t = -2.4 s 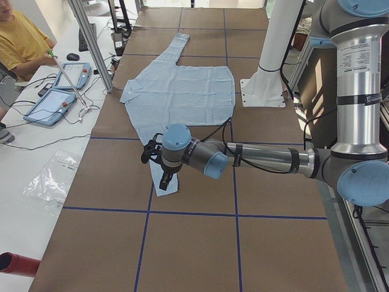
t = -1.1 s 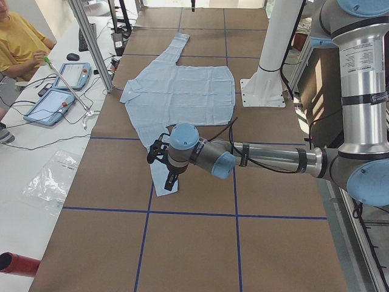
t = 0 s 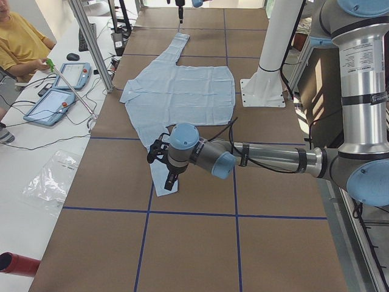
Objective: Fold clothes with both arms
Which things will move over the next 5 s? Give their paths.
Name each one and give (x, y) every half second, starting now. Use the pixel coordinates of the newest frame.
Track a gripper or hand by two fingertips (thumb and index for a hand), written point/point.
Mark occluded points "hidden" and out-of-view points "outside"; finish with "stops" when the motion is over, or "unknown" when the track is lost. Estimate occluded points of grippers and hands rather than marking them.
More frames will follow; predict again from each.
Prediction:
white reacher stick with green handle: (74, 91) (73, 89) (72, 87) (72, 85) (68, 88) (66, 90) (66, 93) stops
robot's left gripper: (170, 186)/(178, 168) (169, 184)/(177, 166) (169, 183)/(177, 164) (169, 182)/(177, 164) (169, 182)/(177, 164) (169, 182)/(177, 164) (169, 182)/(177, 163) (169, 181)/(177, 163) (168, 179)/(177, 161) (168, 175)/(177, 157) (168, 171)/(177, 153)
robot's right gripper: (182, 24)/(182, 20) (180, 31)/(180, 27) (179, 35)/(179, 30) (179, 35)/(179, 31) (179, 35)/(179, 33) (179, 35)/(179, 33) (178, 34)/(178, 34) (177, 37)/(177, 37) (175, 56)/(175, 56) (162, 75)/(162, 75) (154, 84)/(154, 84)

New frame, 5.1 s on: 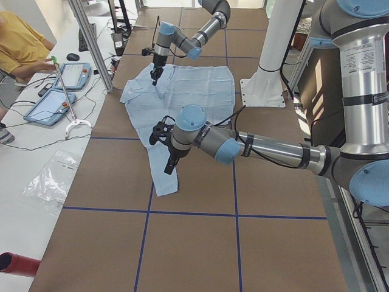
human hand on the left: (50, 60)/(55, 66) (41, 57)/(44, 61) (34, 68)/(34, 72) (27, 81)/(25, 86) (24, 86)/(20, 91) stops
robot's left gripper: (168, 171)/(177, 153) (169, 171)/(178, 153) (170, 178)/(178, 159) (170, 191)/(177, 172) (167, 193)/(171, 174) (171, 192)/(174, 174) (177, 193)/(175, 175) (180, 195)/(177, 178) (179, 195)/(176, 180) stops
robot's right gripper: (154, 85)/(154, 85) (156, 89)/(156, 89) (157, 93)/(159, 92) (155, 92)/(161, 89) (161, 85)/(167, 82) (166, 80)/(171, 77) (168, 77)/(173, 75) stops

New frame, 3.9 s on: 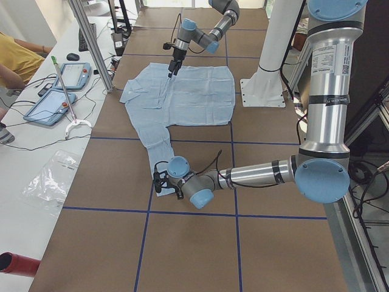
light blue long-sleeved shirt: (175, 104) (175, 104) (175, 104) (175, 104) (175, 103) (176, 102) (176, 101) (177, 97) (178, 95) stops
robot's left gripper: (179, 195)/(177, 180) (177, 194)/(175, 181) (176, 194)/(175, 182) (177, 194)/(175, 184) (177, 190)/(176, 187) (174, 175)/(174, 175) (161, 135)/(161, 135) (163, 90)/(163, 90) (170, 71)/(170, 71) (174, 65)/(174, 65) (177, 63)/(175, 58)
robot's right gripper: (170, 78)/(175, 76) (170, 79)/(175, 76) (170, 79)/(175, 77) (170, 79)/(175, 77) (170, 79)/(175, 77) (172, 76)/(176, 74) (171, 66)/(176, 64) (168, 54)/(172, 52) (168, 50)/(172, 48) stops

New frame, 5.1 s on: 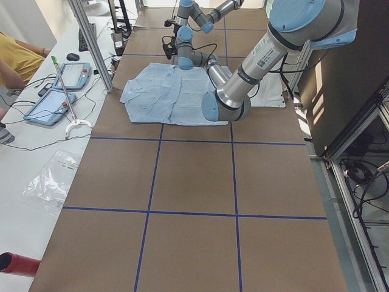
robot's left gripper: (179, 62)/(175, 54) (187, 71)/(183, 57) (185, 93)/(185, 78) (185, 108)/(186, 94) (185, 112)/(185, 97) (185, 115)/(184, 100) (185, 115)/(185, 100) (185, 114)/(185, 99) (185, 113)/(185, 98) (187, 114)/(186, 100) (207, 118)/(204, 106)
robot's right gripper: (172, 53)/(177, 51) (187, 61)/(192, 58) (208, 68)/(213, 62) (219, 68)/(224, 61) (221, 68)/(226, 62) (222, 70)/(227, 64) (222, 71)/(227, 65) (223, 70)/(226, 67) (224, 69)/(225, 68) (226, 67)/(226, 67) (226, 66)/(226, 66)

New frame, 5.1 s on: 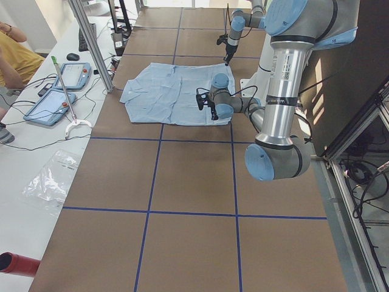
light blue long-sleeved shirt: (179, 94) (179, 94) (179, 94) (179, 94) (176, 93) (170, 93) (164, 92) (162, 92) (160, 92) (158, 92) (157, 93)
human hand on the right: (2, 29)/(0, 24) (2, 29)/(0, 24) (2, 29)/(0, 25) (2, 29)/(0, 25) (2, 29)/(0, 24) (8, 32)/(8, 28) (25, 44)/(31, 44) (27, 45)/(33, 46) (29, 46)/(35, 49) stops
robot's left gripper: (212, 119)/(209, 108) (224, 124)/(220, 114) (229, 124)/(225, 116) (227, 119)/(227, 119) (227, 109)/(227, 108) (209, 95)/(209, 95) (193, 90)/(193, 90) (174, 94)/(174, 94) (163, 96)/(163, 96) (148, 106)/(148, 105) (136, 111)/(136, 111)
robot's right gripper: (226, 66)/(226, 66) (226, 66)/(226, 66) (226, 66)/(226, 66) (226, 66)/(226, 66) (223, 63)/(223, 63) (210, 52)/(210, 52) (196, 41)/(196, 41) (186, 42)/(186, 42) (177, 46)/(177, 46) (166, 50)/(166, 50) (155, 54)/(155, 54)

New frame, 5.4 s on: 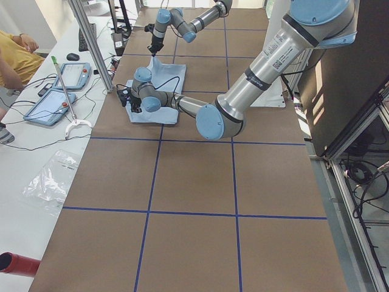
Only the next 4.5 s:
light blue long-sleeved shirt: (156, 93) (156, 93) (156, 94) (156, 94) (156, 94) (156, 94) (156, 93) (162, 91) (178, 85) (198, 79)
human hand on the right: (27, 47)/(33, 51) (27, 48)/(32, 51) (29, 49)/(35, 52) (35, 51)/(41, 55) (39, 52)/(46, 56) outside outside outside outside outside
robot's left gripper: (133, 111)/(133, 111) (131, 112)/(131, 111) (131, 114)/(129, 110) (131, 114)/(129, 109) (132, 115)/(130, 110) (132, 115)/(131, 110) (132, 113)/(131, 108) (132, 112)/(131, 107) (135, 107)/(133, 102) (146, 102)/(144, 97)
robot's right gripper: (154, 57)/(154, 57) (153, 58)/(153, 58) (150, 59)/(155, 57) (157, 59)/(165, 56) (172, 61)/(180, 59) (178, 66)/(186, 64) (181, 68)/(186, 67) (190, 63)/(190, 63) (210, 57)/(210, 57) (236, 49)/(236, 49)

